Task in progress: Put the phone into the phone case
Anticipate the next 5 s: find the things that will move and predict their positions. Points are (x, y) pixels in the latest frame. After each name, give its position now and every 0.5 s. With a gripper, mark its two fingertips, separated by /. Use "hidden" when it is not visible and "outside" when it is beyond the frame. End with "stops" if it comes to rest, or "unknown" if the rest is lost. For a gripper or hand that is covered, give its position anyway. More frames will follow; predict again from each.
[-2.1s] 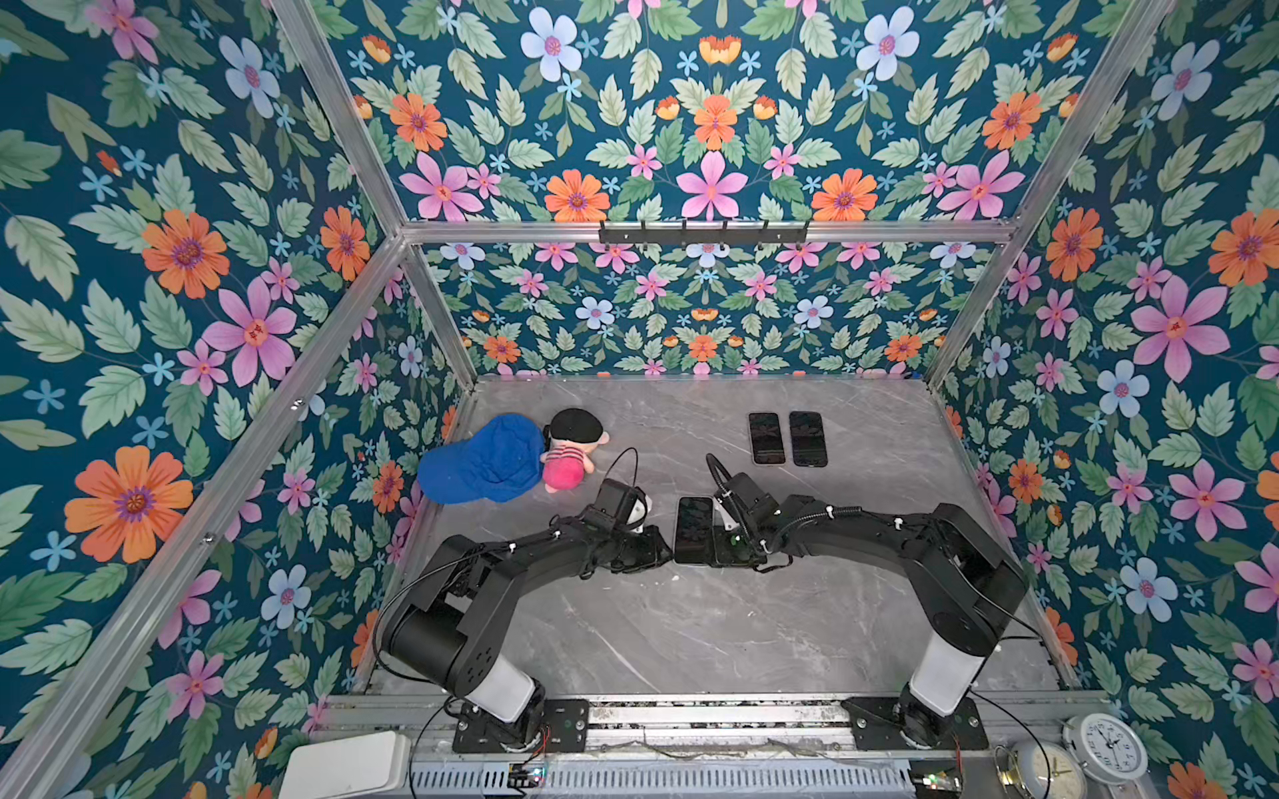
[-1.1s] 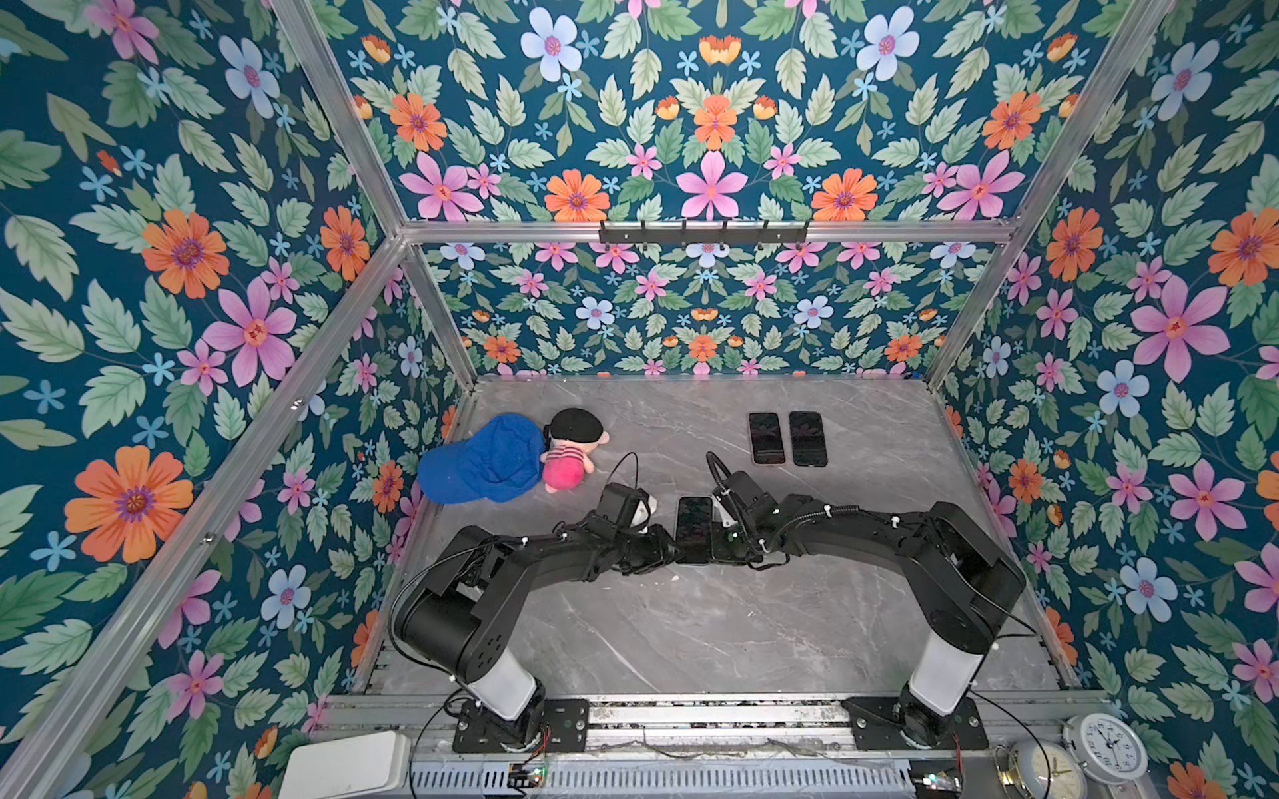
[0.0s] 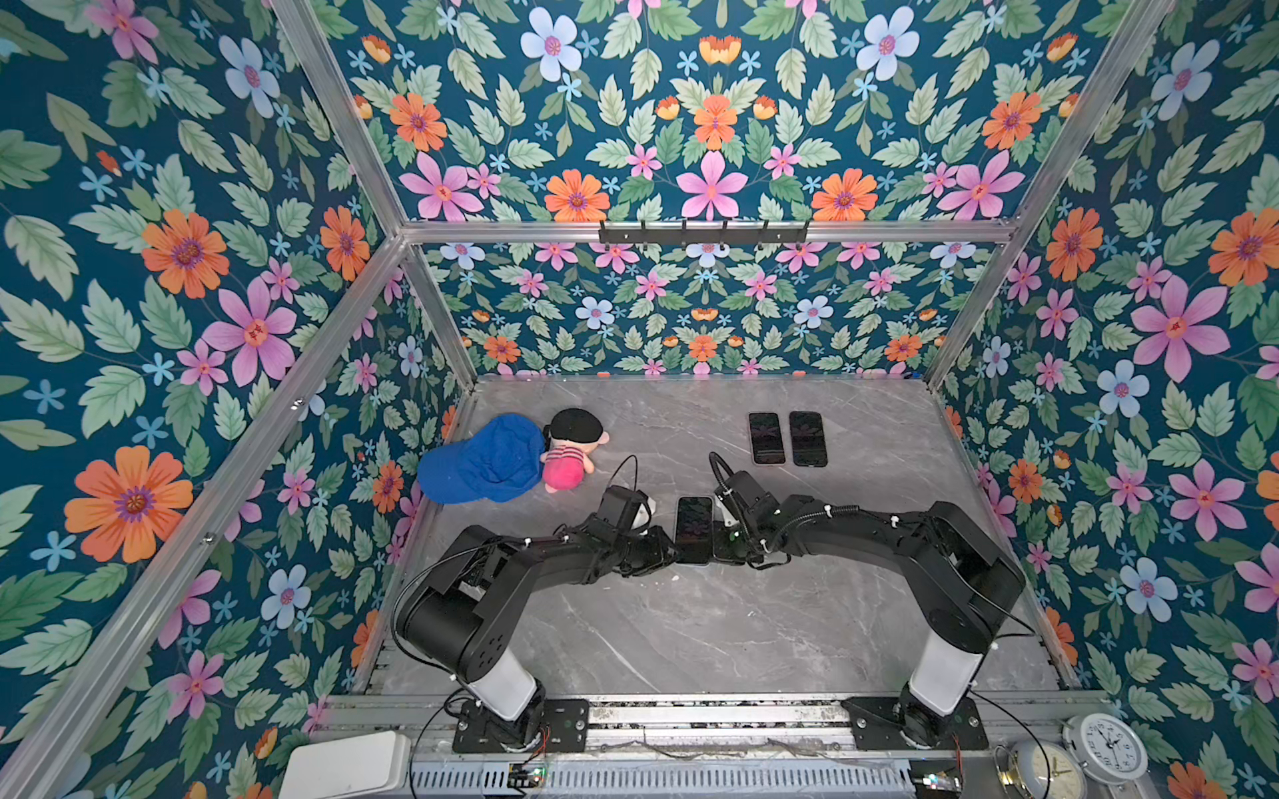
robot's right gripper: (708, 557)/(709, 557) (713, 553)/(715, 553) (718, 536)/(726, 537) (711, 552)/(720, 554) stops

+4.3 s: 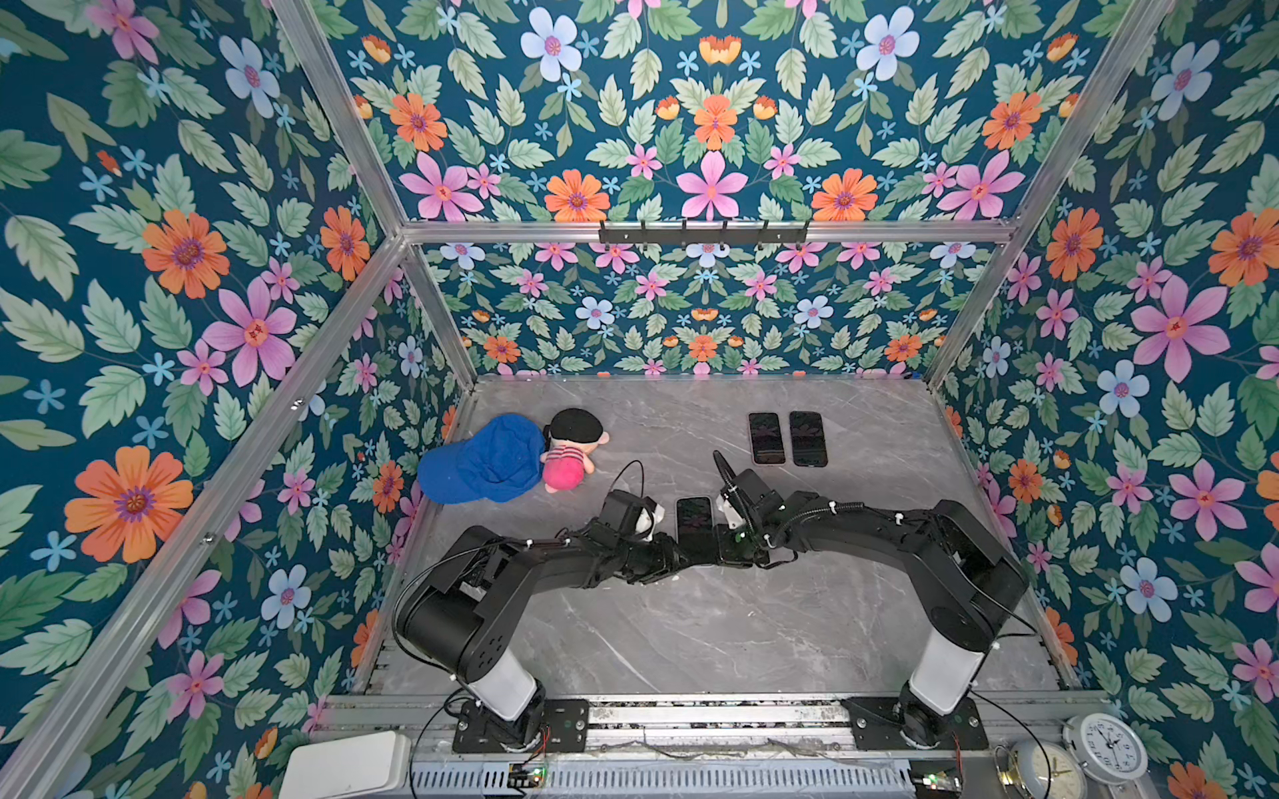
robot's left gripper: (678, 568)/(691, 563) (679, 568)/(691, 563) (674, 568)/(689, 562) (679, 566)/(692, 560) (679, 565)/(691, 560) (668, 561)/(681, 558) (676, 561)/(685, 559) (678, 561)/(682, 561) (674, 555)/(683, 554) (675, 532)/(712, 530) (676, 529)/(718, 529)
robot's right gripper: (712, 561)/(715, 561) (713, 561)/(714, 561) (714, 554)/(721, 555) (709, 557)/(717, 558) (713, 557)/(716, 558) (707, 553)/(718, 554) (705, 556)/(713, 557) (708, 556)/(712, 556) (706, 547)/(718, 548) (738, 542)/(776, 541) (743, 544)/(782, 542)

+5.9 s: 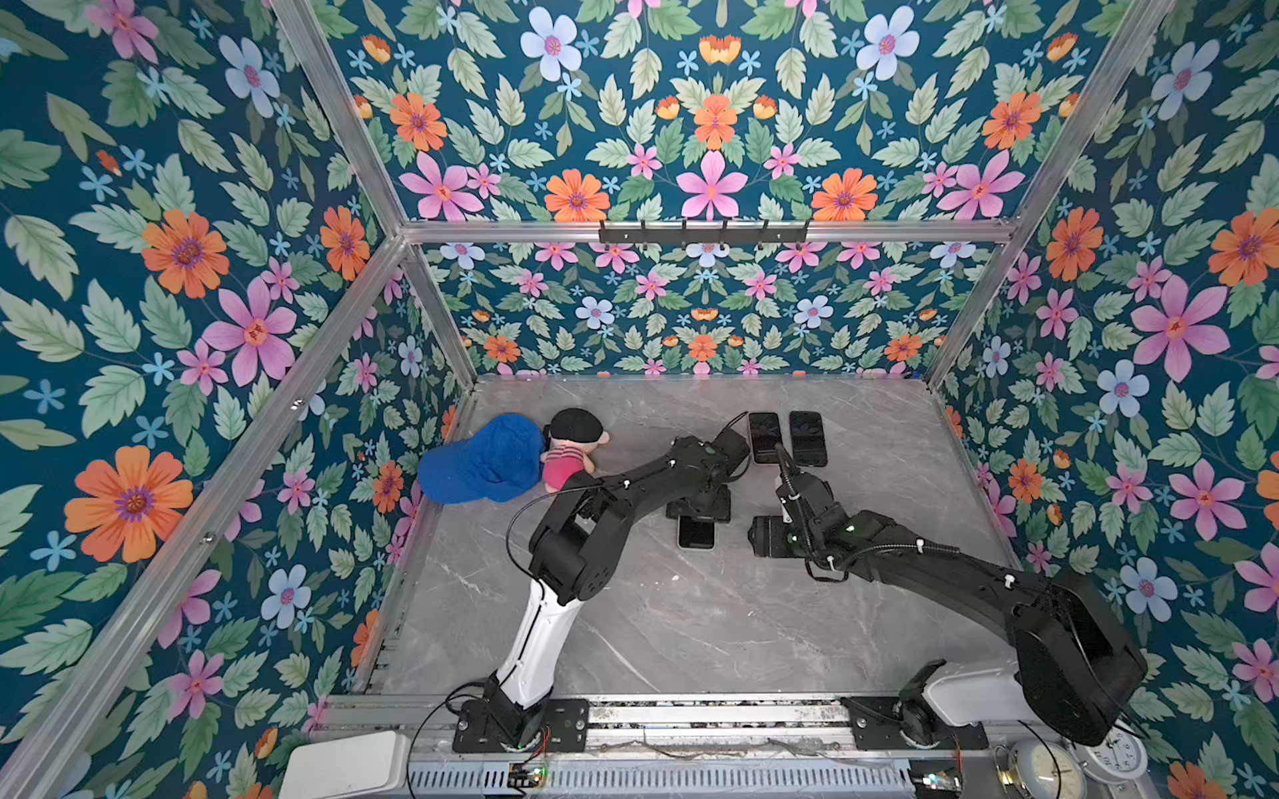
black phone in case: (697, 515) (709, 475) (718, 443) stops
robot's left gripper: (679, 515)/(713, 518) (691, 446)/(723, 449) (703, 436)/(735, 438) (706, 440)/(737, 440) (706, 440)/(737, 439) (702, 440)/(739, 438) (698, 447)/(737, 444) (647, 462)/(694, 463) (567, 502)/(612, 505) (508, 496)/(550, 490) (502, 494)/(549, 487)
robot's right gripper: (750, 537)/(788, 537) (764, 522)/(803, 522) (763, 524)/(802, 524) (762, 525)/(801, 525) (761, 527)/(800, 527) (760, 524)/(798, 524) (765, 521)/(804, 520) (806, 514)/(850, 506) (841, 505)/(882, 502) (850, 493)/(886, 493) (845, 491)/(891, 493)

